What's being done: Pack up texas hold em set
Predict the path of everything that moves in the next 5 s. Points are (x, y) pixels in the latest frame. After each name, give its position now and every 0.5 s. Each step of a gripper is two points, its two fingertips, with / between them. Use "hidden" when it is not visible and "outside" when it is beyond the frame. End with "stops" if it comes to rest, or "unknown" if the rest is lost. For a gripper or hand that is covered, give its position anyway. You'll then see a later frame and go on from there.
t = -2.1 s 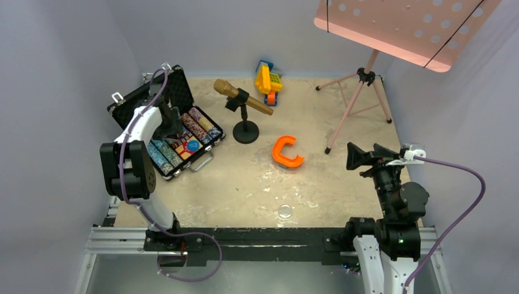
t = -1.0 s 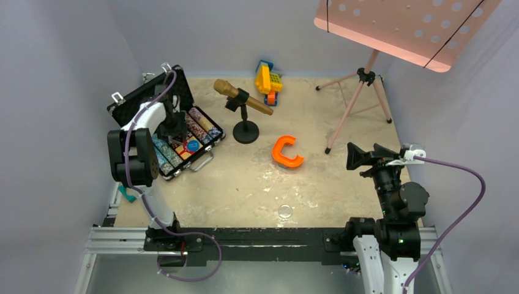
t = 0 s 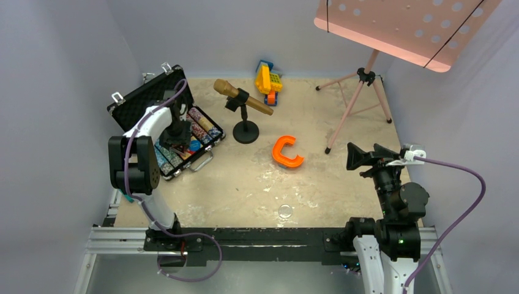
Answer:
robot's left gripper: (169, 149)/(185, 149) (169, 150)/(187, 151) (169, 147)/(189, 148) (189, 146)/(210, 149) (229, 182)/(249, 190) (279, 202)/(298, 215) (279, 206)/(297, 219) (277, 206)/(293, 217) (281, 207)/(291, 215) (274, 204)/(284, 211) (227, 169)/(239, 172)

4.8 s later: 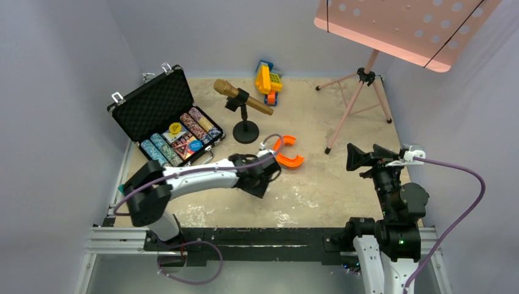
robot's left gripper: (248, 186)/(259, 191) (190, 151)/(203, 151) (168, 131)/(180, 130) (161, 132)/(173, 131) (162, 136)/(174, 135) (159, 137)/(176, 136) (161, 132)/(179, 130) (159, 115)/(179, 113) (136, 69)/(158, 67) (135, 84)/(154, 78) (149, 89)/(166, 83)

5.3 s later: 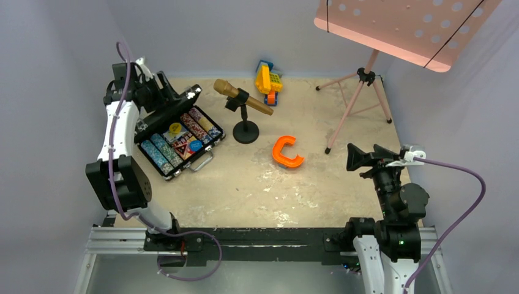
robot's left gripper: (163, 104)/(178, 97) (174, 123)/(189, 119) (196, 137)/(206, 136) (213, 140)/(218, 140) (216, 136)/(220, 136) (219, 139)/(221, 139) (221, 141)/(223, 141) (220, 144)/(222, 144) (220, 145)/(222, 145) (222, 150)/(224, 150) (206, 146)/(210, 147)

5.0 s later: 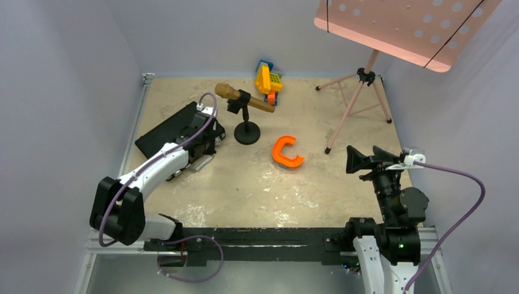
robot's left gripper: (206, 146)/(209, 146) (196, 144)/(199, 144) (196, 145)/(200, 144) (183, 149)/(187, 148) (176, 165)/(178, 164) (179, 170)/(181, 170) (183, 172)/(183, 172) (173, 169)/(174, 168) (177, 172)/(178, 172) (183, 182)/(183, 182) (186, 171)/(186, 171)

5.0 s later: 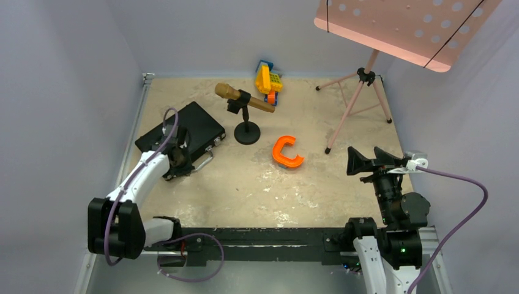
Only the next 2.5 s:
robot's left gripper: (187, 173)/(187, 173) (169, 162)/(169, 162) (170, 159)/(171, 159) (170, 151)/(188, 146) (168, 147)/(187, 145) (173, 153)/(192, 154)

